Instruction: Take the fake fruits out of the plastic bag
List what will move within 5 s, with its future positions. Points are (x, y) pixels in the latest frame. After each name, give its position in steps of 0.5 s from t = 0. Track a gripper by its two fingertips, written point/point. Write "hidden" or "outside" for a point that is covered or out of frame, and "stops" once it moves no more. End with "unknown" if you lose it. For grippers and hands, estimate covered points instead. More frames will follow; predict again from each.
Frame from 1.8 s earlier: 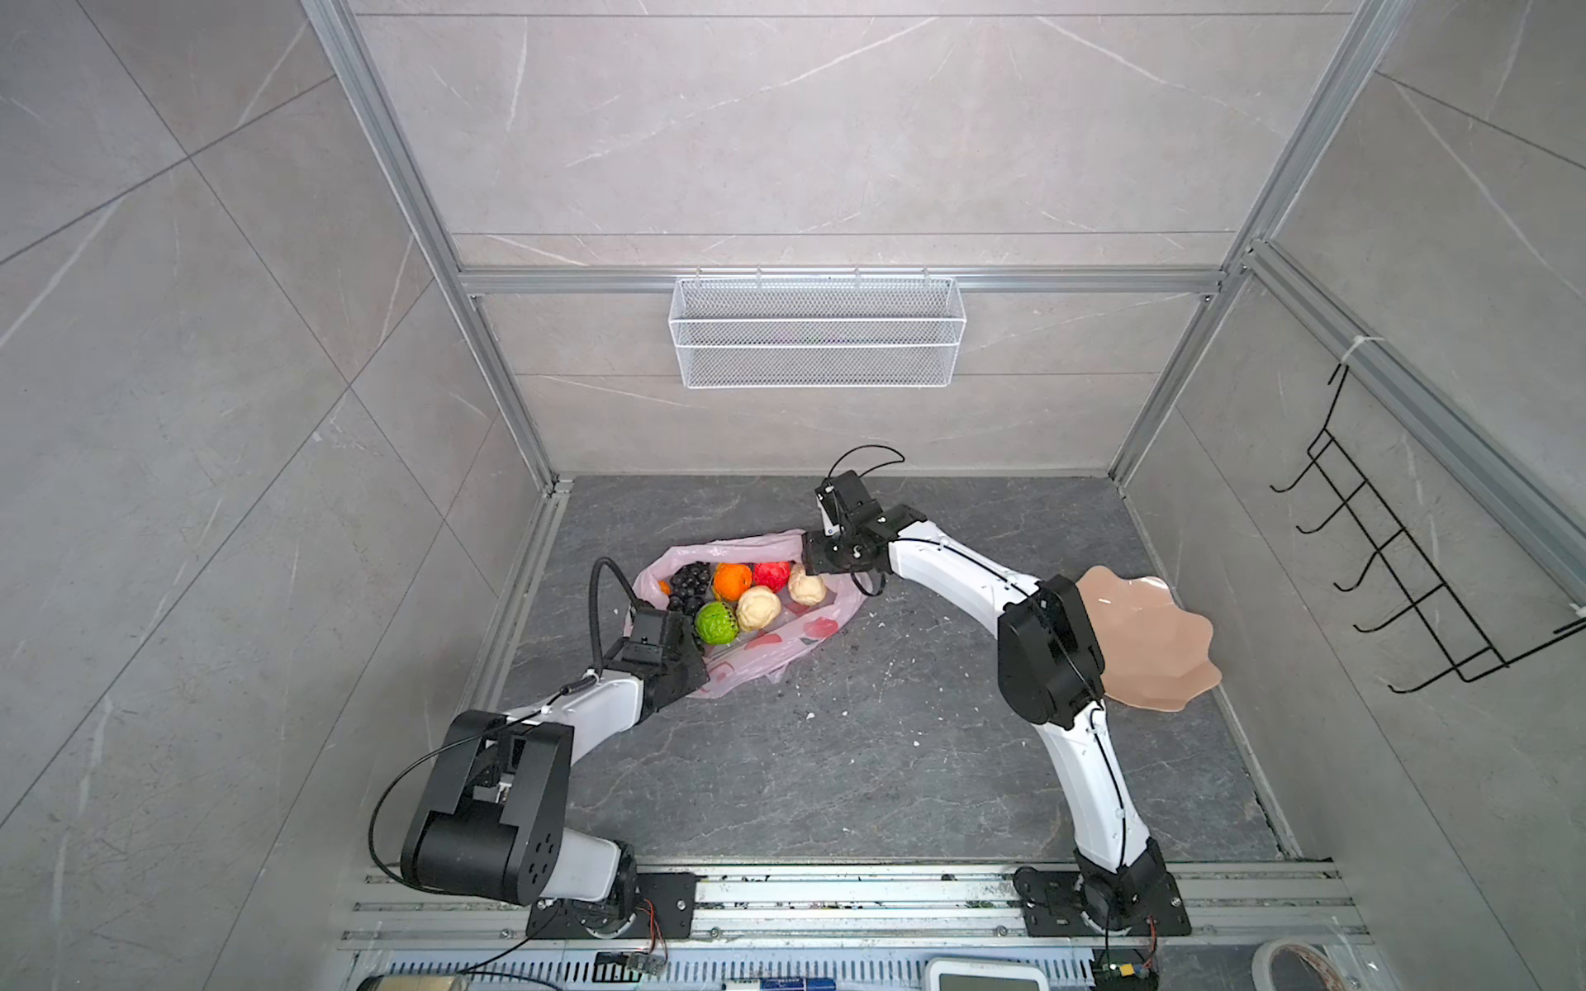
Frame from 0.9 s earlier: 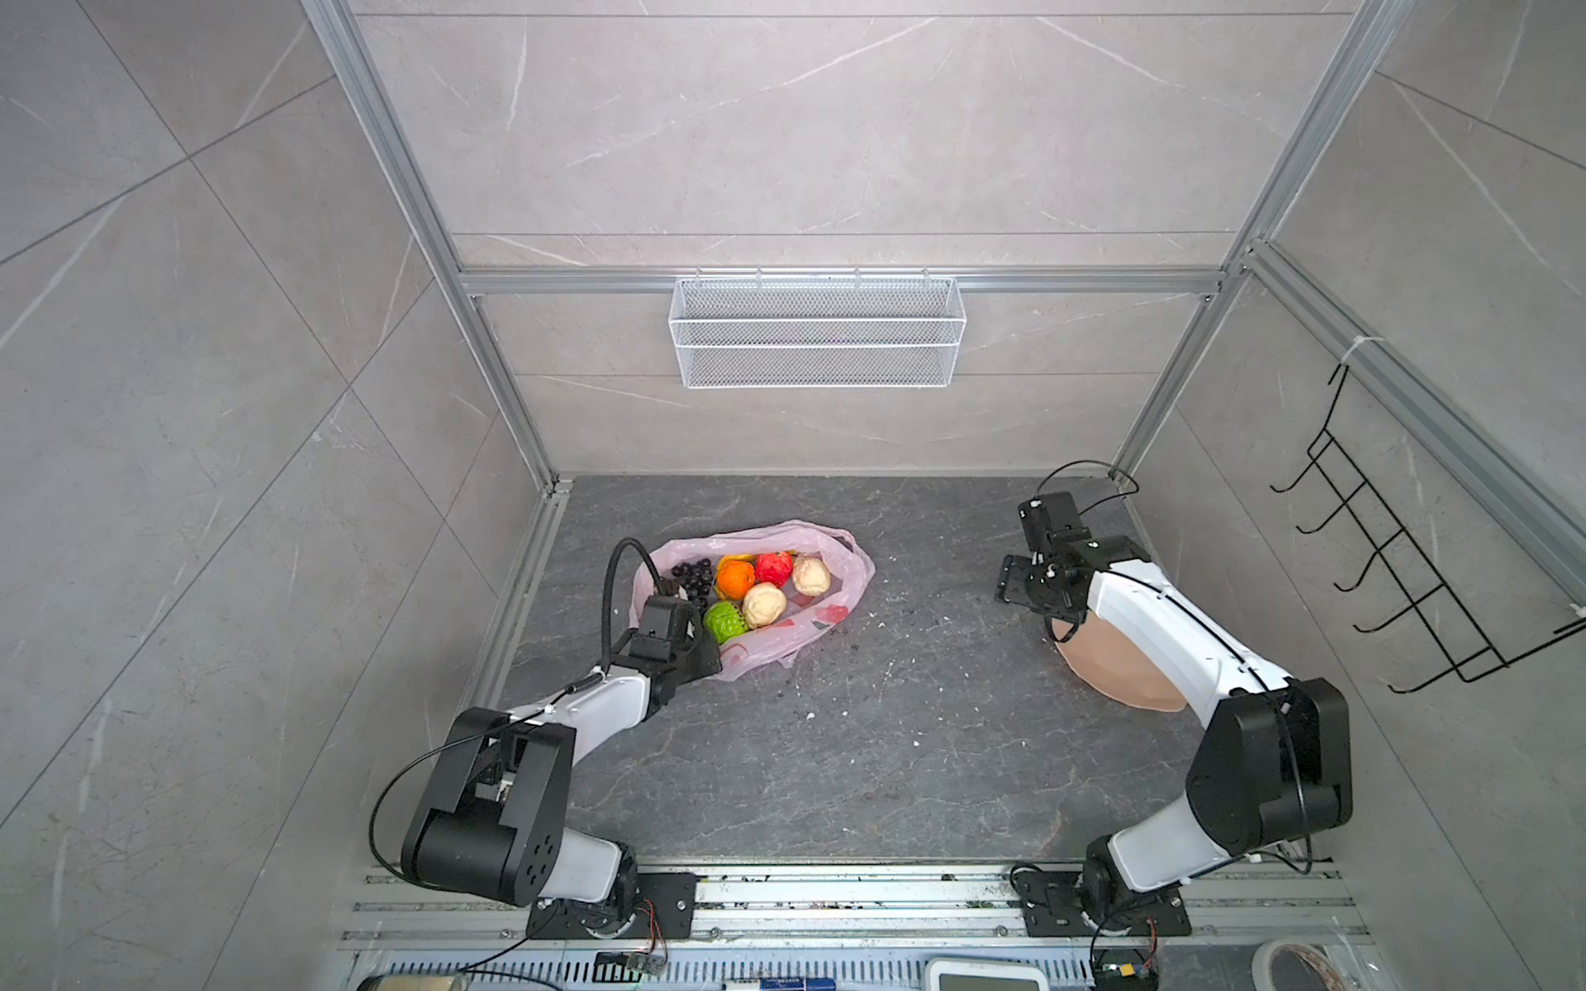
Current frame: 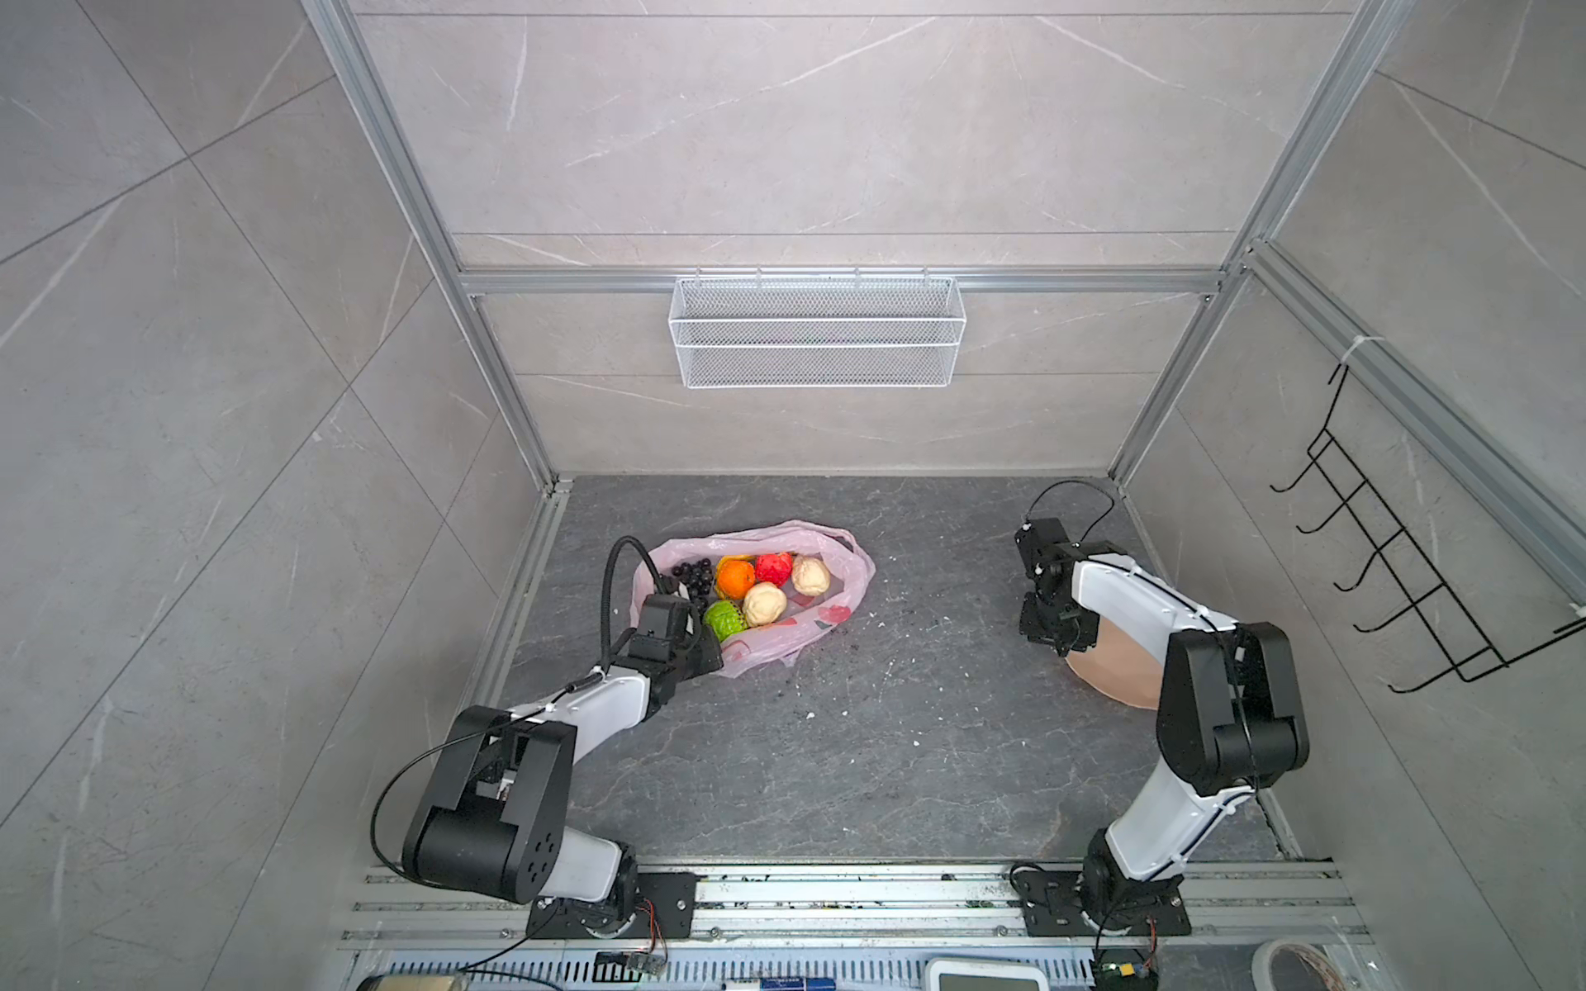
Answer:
pink plastic bag: (753, 597) (753, 597) (753, 597) (753, 597) (753, 597) (753, 598) (751, 600) (751, 602) (751, 602) (756, 609) (774, 626)
peach scalloped bowl: (1142, 642) (1137, 661) (1103, 657) (1029, 668) (970, 715) stops
bumpy green fruit: (724, 619) (724, 619) (724, 619) (724, 619) (724, 619) (726, 621) (731, 624) (731, 624) (731, 624) (734, 627) (755, 641)
dark grape bunch: (694, 585) (694, 585) (694, 585) (694, 585) (694, 585) (695, 587) (696, 592) (696, 595) (696, 595) (699, 597) (717, 617)
left gripper: (704, 649)/(711, 657) (704, 649)/(711, 657) (704, 649)/(711, 657) (704, 649)/(711, 657) (704, 649)/(711, 657) (708, 653)/(715, 660) (716, 661)/(724, 669) (719, 674)/(726, 681) (719, 674)/(726, 681) (724, 681)/(731, 689) (743, 701)/(751, 710)
right gripper: (1046, 634)/(1063, 652) (1046, 644)/(1056, 654) (1011, 658)/(1021, 667) (949, 702)/(959, 707) (893, 779)/(907, 770) (873, 714)/(890, 707) (852, 555)/(855, 577) (835, 548)/(838, 570) (823, 545)/(823, 565) (842, 562)/(845, 570) (873, 574)/(875, 581)

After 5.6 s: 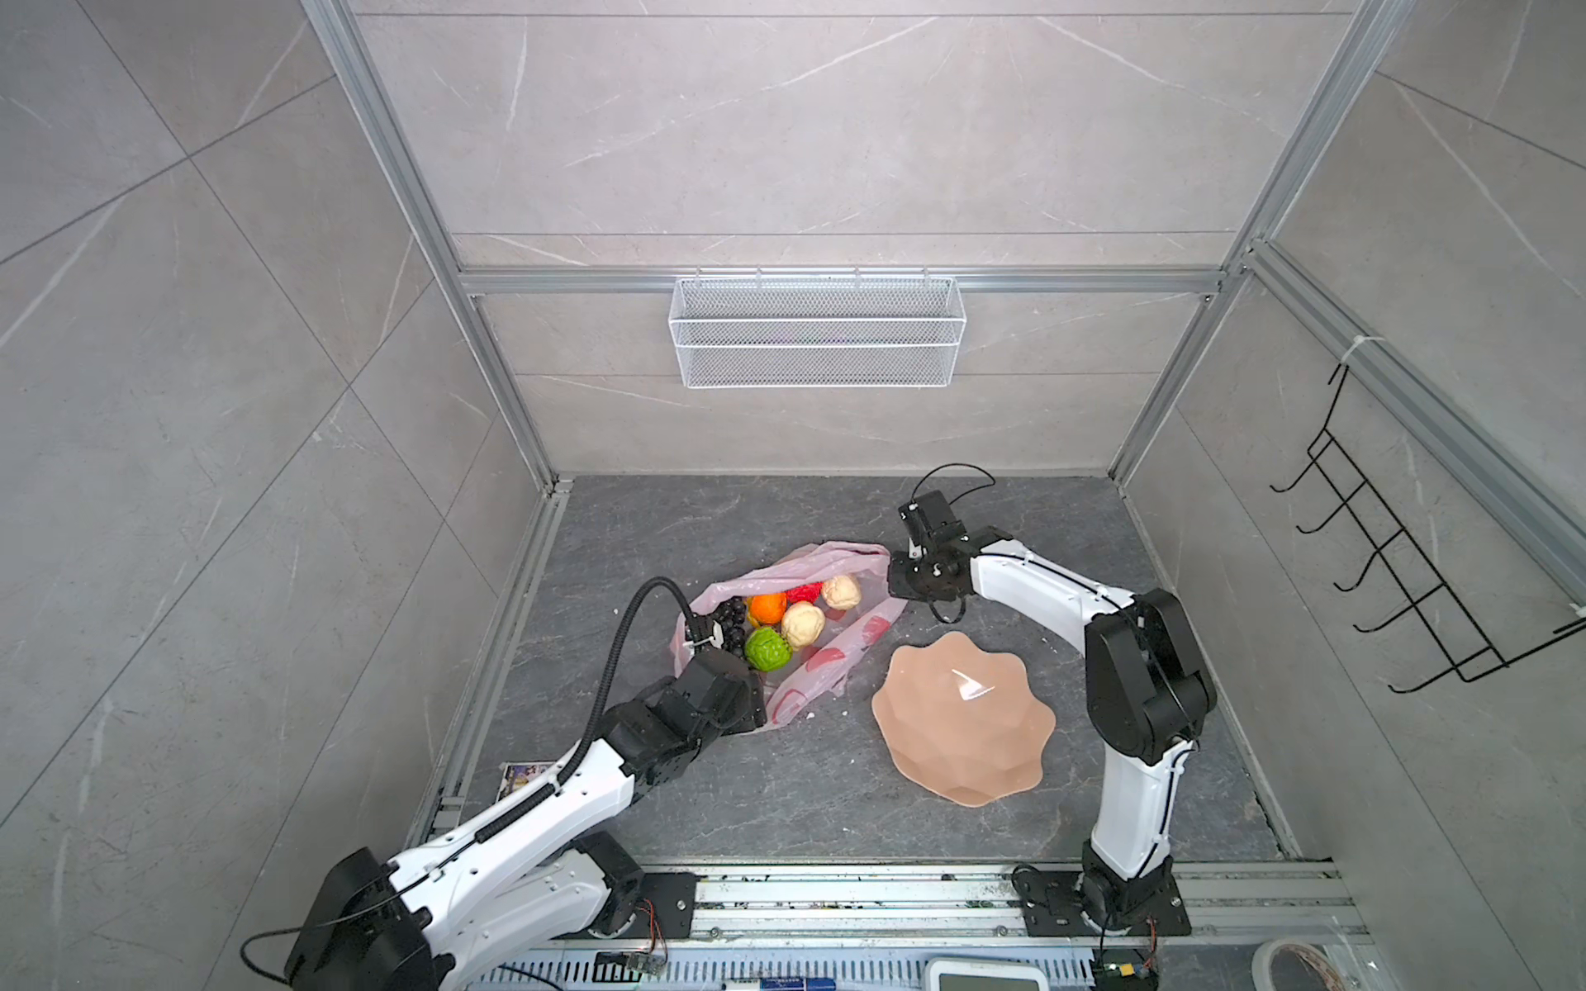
dark grape bunch: (729, 624) (734, 644) (729, 644) (738, 646) stops
left gripper: (751, 701)/(758, 714) (731, 619)/(736, 639) (696, 644)/(701, 652) (710, 663)/(715, 671) (717, 670)/(722, 678) (719, 678)/(724, 685) stops
right gripper: (890, 577)/(892, 585) (890, 577)/(892, 585) (895, 572)/(897, 580) (889, 560)/(891, 574) (849, 571)/(852, 600) (795, 607)/(802, 641) (776, 626)/(793, 657) (757, 645)/(785, 673) (749, 651)/(779, 676) (748, 653)/(778, 675) (757, 656)/(788, 665)

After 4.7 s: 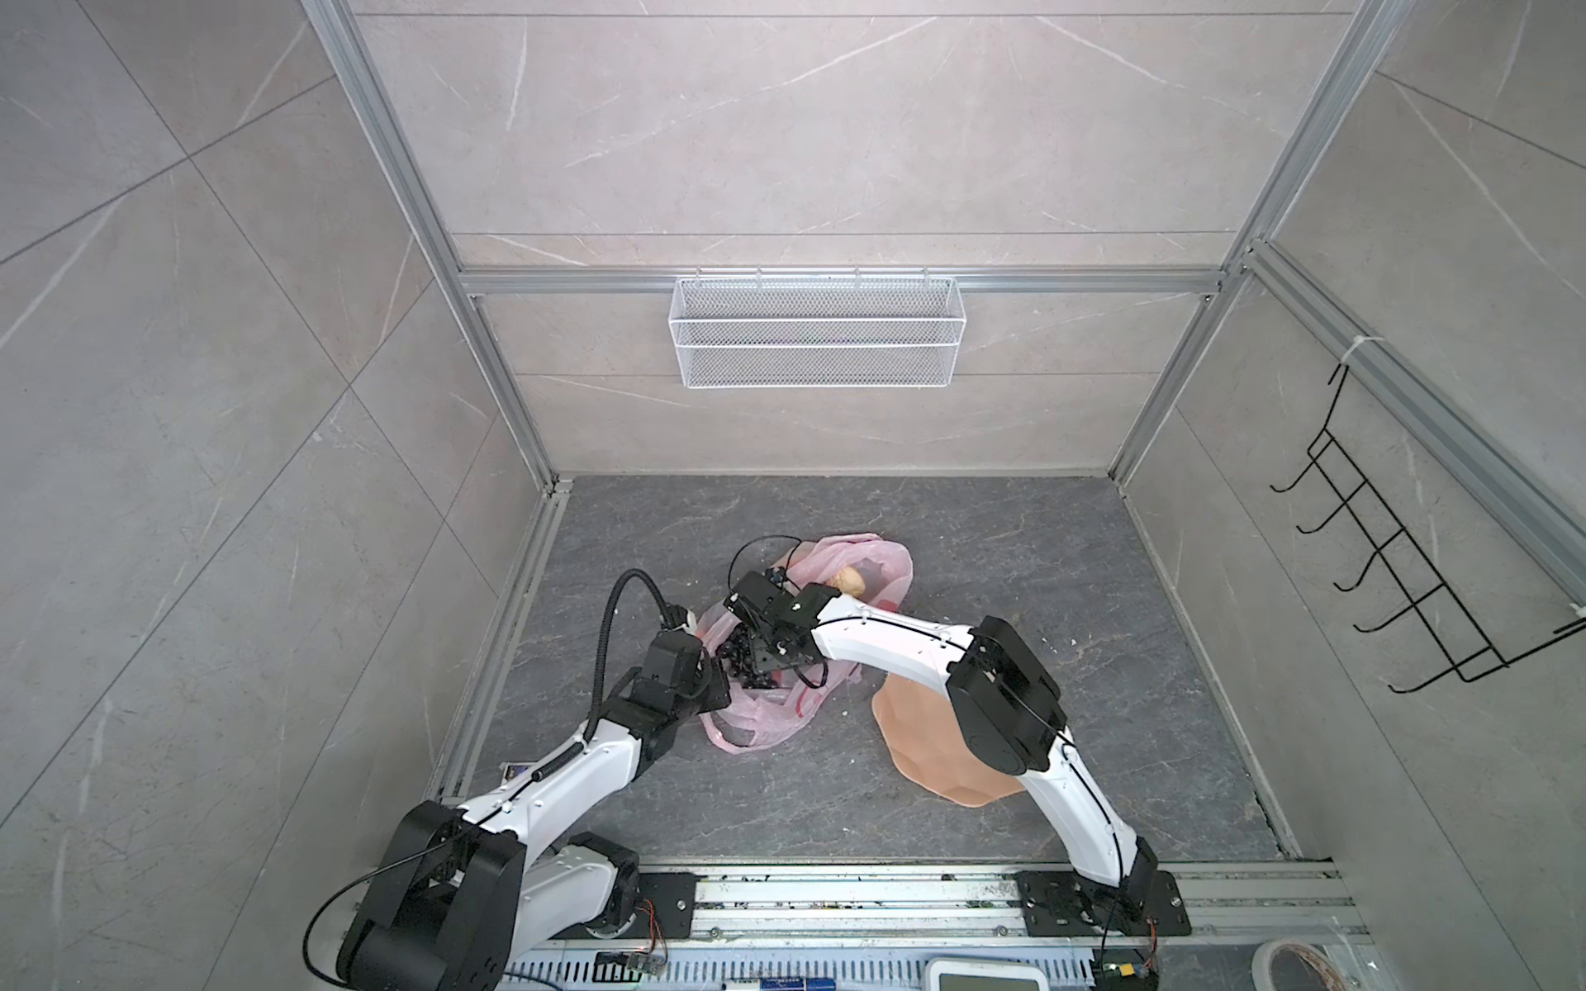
bumpy green fruit: hidden hidden hidden (937, 696) (954, 717) (968, 735) (976, 746) (974, 743) (971, 728) (962, 721) (957, 716)
right gripper: (748, 654)/(778, 674) (763, 658)/(795, 659) (808, 666)/(840, 659) (887, 694)/(923, 683) (934, 727)/(973, 713) (947, 745)/(988, 729) (953, 754)/(998, 737) (949, 746)/(1001, 728) (942, 733)/(996, 714) (853, 664)/(886, 670) (799, 621)/(821, 641)

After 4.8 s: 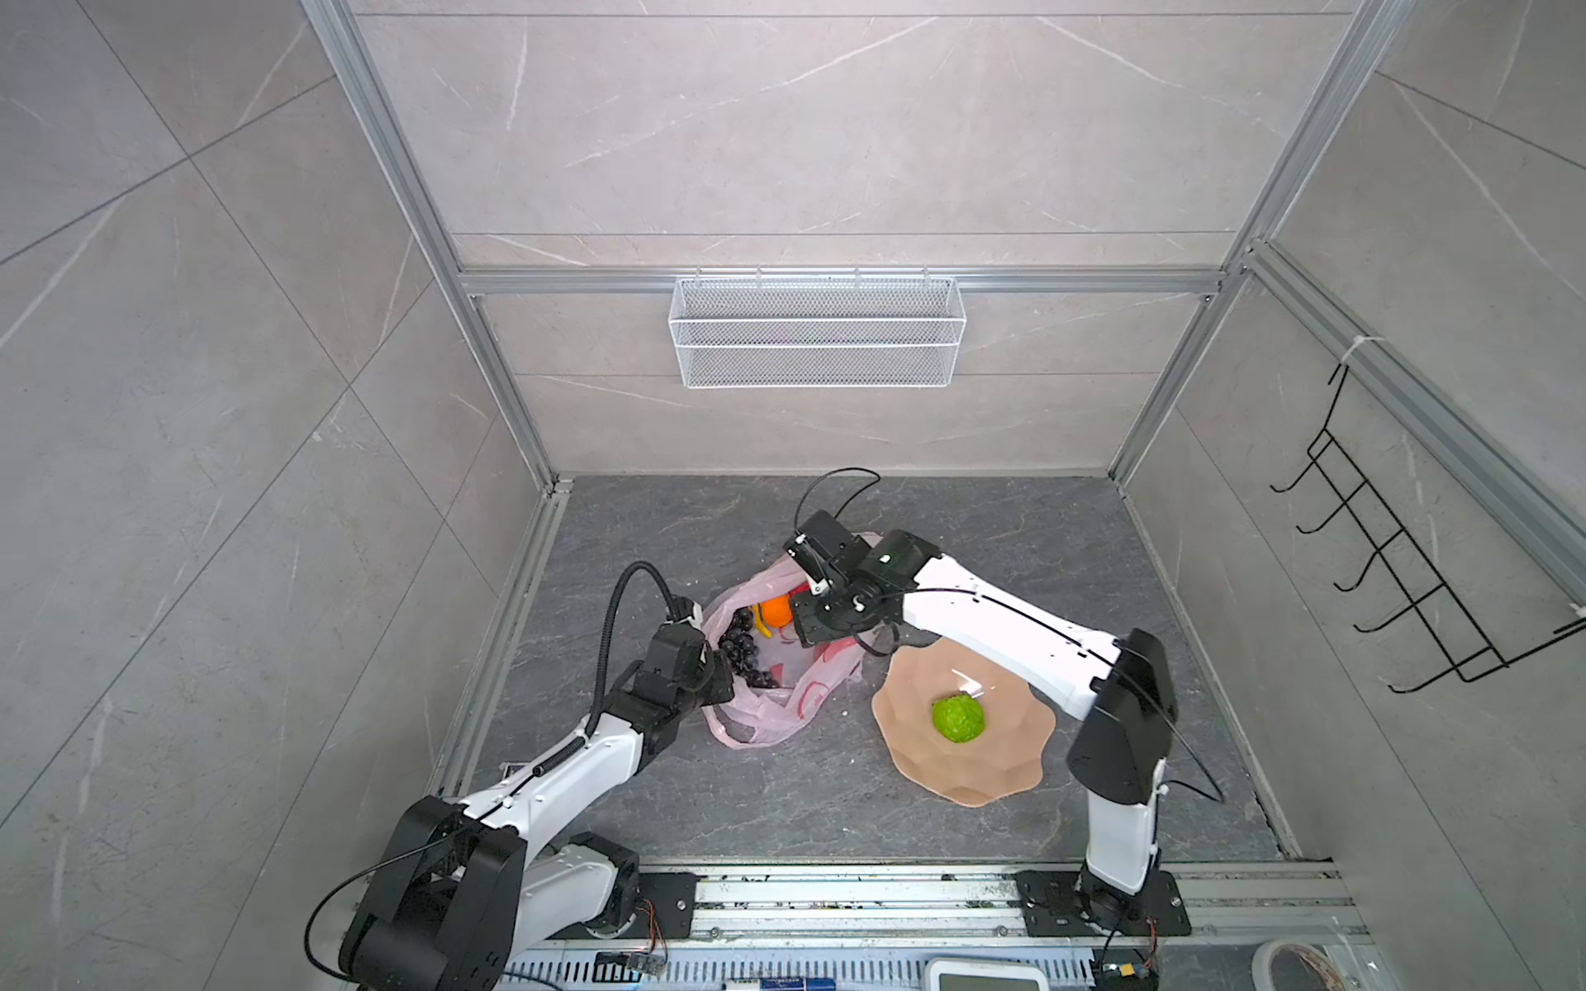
right gripper: (800, 622)/(820, 644) (796, 621)/(822, 637) (792, 620)/(824, 630) (790, 619)/(825, 624) (796, 605)/(830, 612) (788, 590)/(823, 602) (793, 583)/(823, 599) (797, 576)/(823, 595) (843, 597)/(868, 619) (900, 625)/(925, 648) (937, 647)/(963, 673)

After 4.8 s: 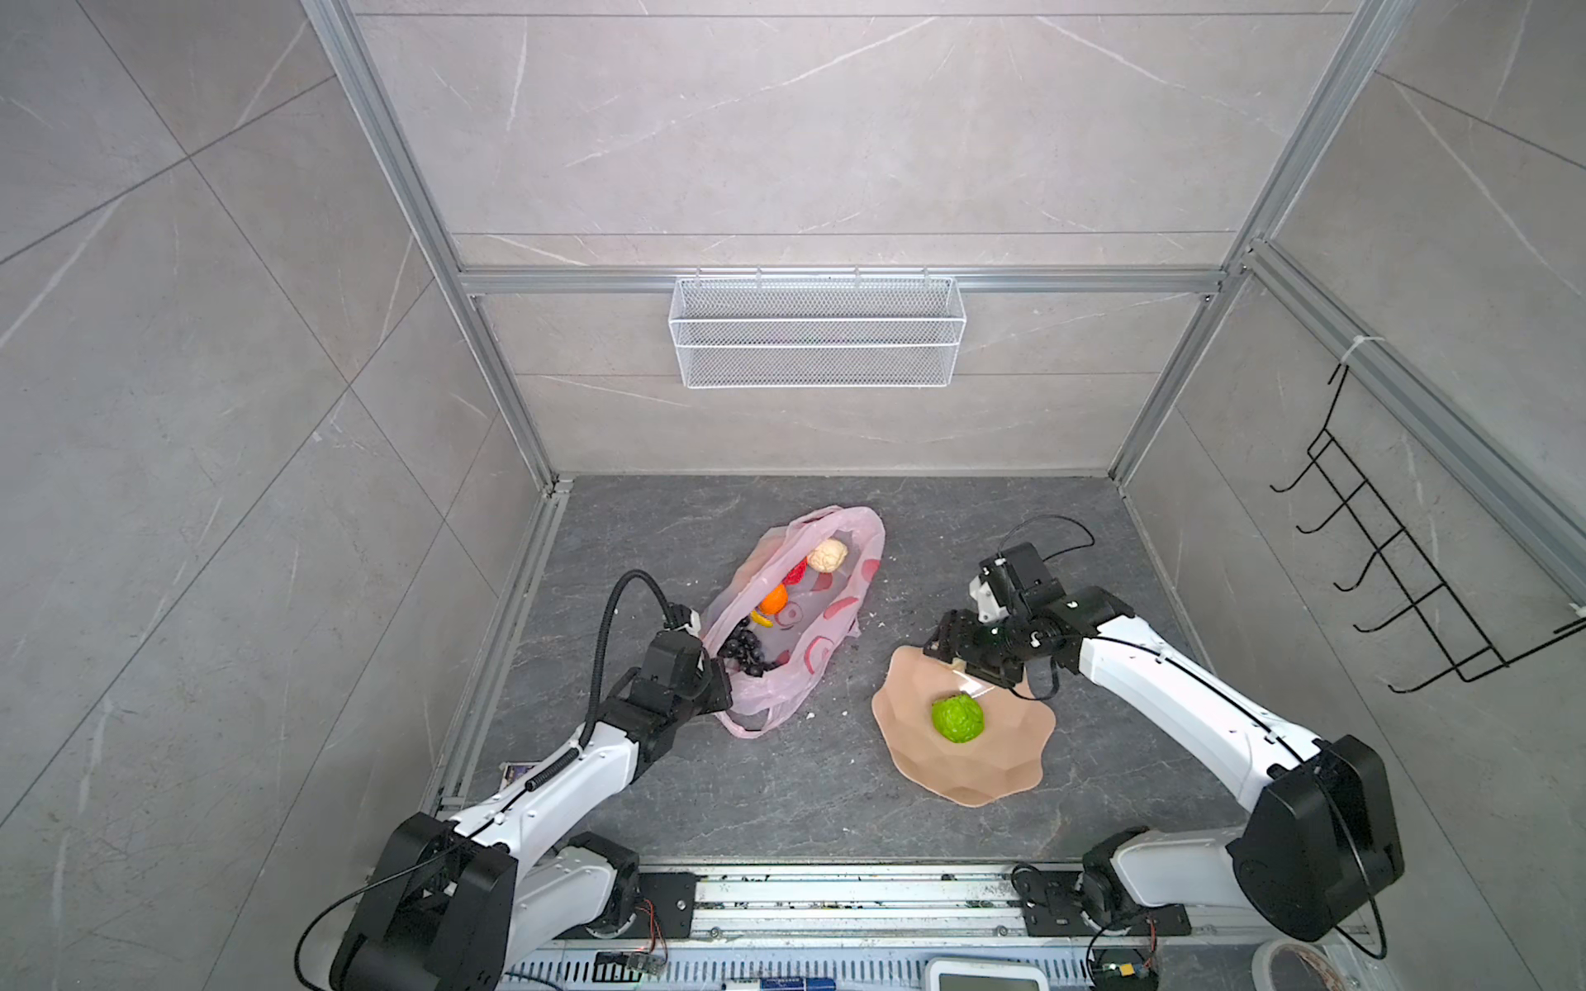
right gripper: (934, 642)/(959, 666) (941, 654)/(968, 682) (948, 666)/(977, 698) (953, 677)/(984, 712) (949, 678)/(985, 716) (932, 659)/(964, 697) (888, 616)/(902, 648) (821, 580)/(824, 612) (769, 579)/(777, 613) (753, 579)/(775, 609) (752, 586)/(781, 608)

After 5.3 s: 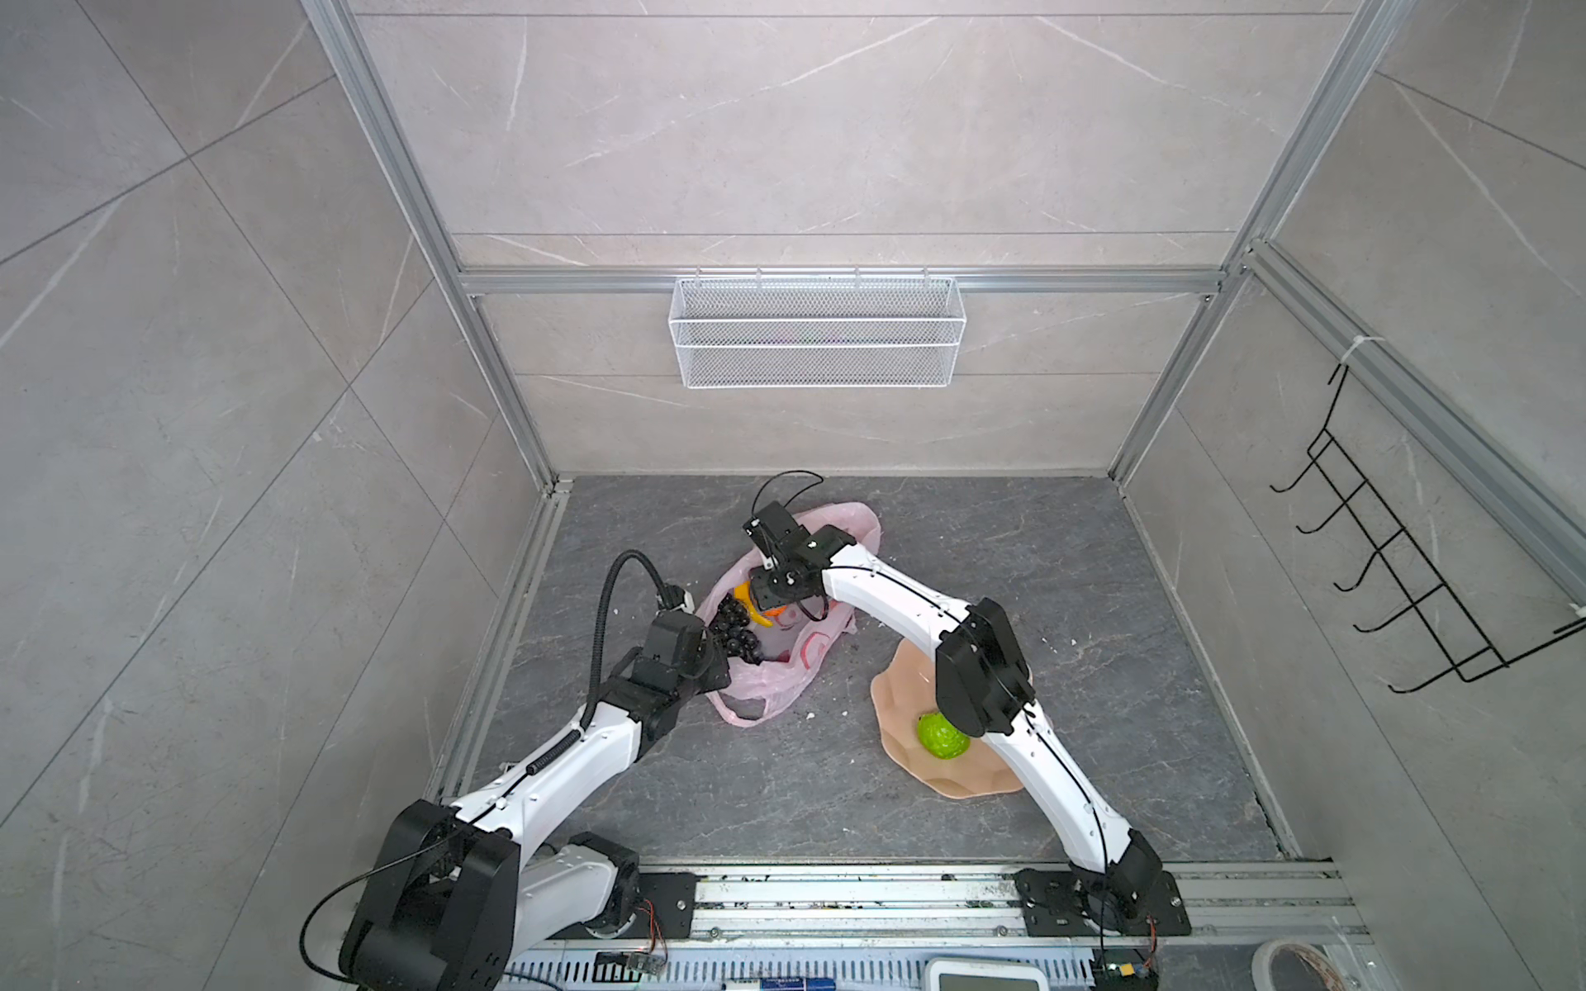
fake orange: (771, 600) (793, 609) (868, 647) (944, 684) (998, 724) (1015, 744) (1015, 748) (1008, 748) hidden hidden (974, 753)
right gripper: (751, 590)/(786, 607) (776, 612)/(810, 609) (850, 650)/(887, 645) (924, 688)/(963, 680) (979, 730)/(1016, 717) (997, 754)/(1028, 733) (997, 762)/(1023, 733) (989, 766)/(1018, 735) (980, 768)/(1007, 738) (959, 775)/(987, 745) (937, 783)/(969, 751)

